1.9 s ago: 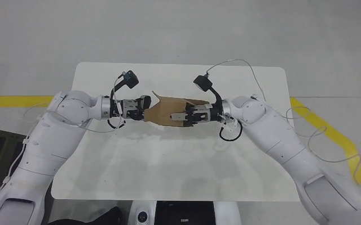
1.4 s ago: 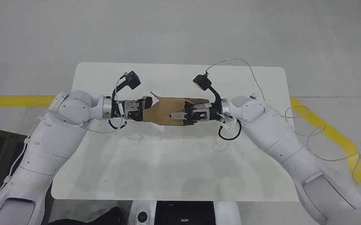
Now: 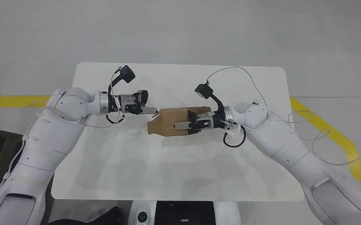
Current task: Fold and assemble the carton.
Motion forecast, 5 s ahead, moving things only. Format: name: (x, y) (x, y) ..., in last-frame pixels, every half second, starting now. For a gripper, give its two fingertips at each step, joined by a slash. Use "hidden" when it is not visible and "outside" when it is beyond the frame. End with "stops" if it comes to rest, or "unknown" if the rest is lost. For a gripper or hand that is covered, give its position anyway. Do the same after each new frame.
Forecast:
brown cardboard carton: (177, 121) (177, 118) (178, 115) (179, 112) (182, 107) (181, 107) (179, 108) (176, 109) (173, 110) (180, 109) (185, 110)
robot's left gripper: (147, 96)/(157, 112) (150, 99)/(159, 117) (150, 99)/(159, 117) (144, 93)/(152, 109) (148, 95)/(158, 116) (143, 90)/(155, 106) (143, 92)/(154, 105) (147, 95)/(156, 109) (151, 97)/(158, 112) (144, 92)/(153, 107) (138, 84)/(148, 110)
robot's right gripper: (174, 126)/(174, 126) (171, 126)/(171, 126) (170, 126)/(170, 126) (181, 112)/(181, 112) (178, 110)/(178, 110) (176, 112)/(176, 111) (173, 112)/(173, 112) (167, 114)/(167, 114) (163, 115)/(163, 115) (172, 111)/(172, 111) (177, 112)/(177, 112)

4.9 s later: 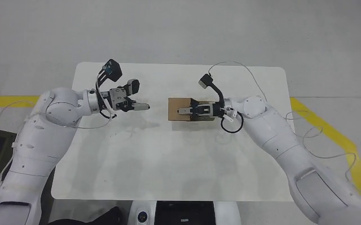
brown cardboard carton: (186, 109) (181, 114) stops
robot's left gripper: (139, 84)/(149, 109) (136, 89)/(146, 118) (144, 97)/(152, 128) (151, 101)/(157, 134) (160, 99)/(167, 132) (165, 97)/(172, 129) (169, 98)/(176, 130) stops
robot's right gripper: (177, 111)/(177, 111) (171, 115)/(172, 115) (174, 115)/(180, 114) (176, 121)/(183, 115) (191, 116)/(198, 108) (194, 113)/(197, 110) (196, 126)/(197, 126) (192, 121)/(192, 121) (188, 117)/(188, 117) (192, 130)/(192, 130) (186, 126)/(187, 126)

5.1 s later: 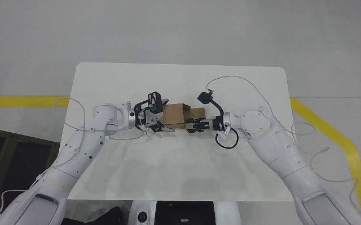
robot's right gripper: (185, 126)/(185, 126) (189, 122)/(189, 122) (181, 122)/(181, 122) (174, 123)/(175, 123) (184, 118)/(184, 118) (192, 112)/(192, 112) (186, 119)/(186, 119) (178, 121)/(178, 121) (171, 124)/(172, 124) (174, 122)/(174, 122) (188, 113)/(189, 113)

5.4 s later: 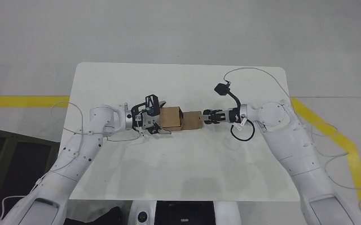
brown cardboard carton: (177, 119) (177, 119) (176, 120) (175, 119) (174, 119) (173, 120) (172, 121) (172, 121) stops
robot's right gripper: (199, 118)/(202, 117) (199, 119)/(203, 118) (194, 120)/(198, 119) (190, 117)/(193, 116) (187, 116)/(189, 115) (186, 116)/(188, 116) (183, 119)/(184, 119) (183, 119)/(185, 118) (183, 120)/(186, 120) (183, 121)/(186, 121) (178, 123)/(180, 122)

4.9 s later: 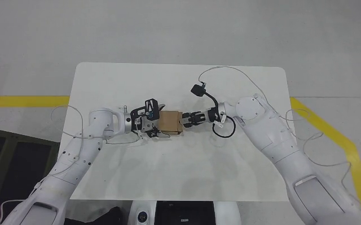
robot's left gripper: (164, 105)/(169, 138) (164, 106)/(169, 138) (163, 105)/(168, 138) (163, 105)/(168, 138) (159, 102)/(165, 134) (144, 89)/(154, 121) (122, 63)/(139, 91) (104, 47)/(124, 72) (96, 40)/(117, 65) stops
robot's right gripper: (179, 122)/(181, 122) (175, 122)/(178, 120) (183, 121)/(183, 120) (176, 127)/(176, 127) (181, 120)/(181, 120) (191, 114)/(193, 111) (215, 103)/(228, 79) (231, 81)/(262, 56) (236, 78)/(270, 50) stops

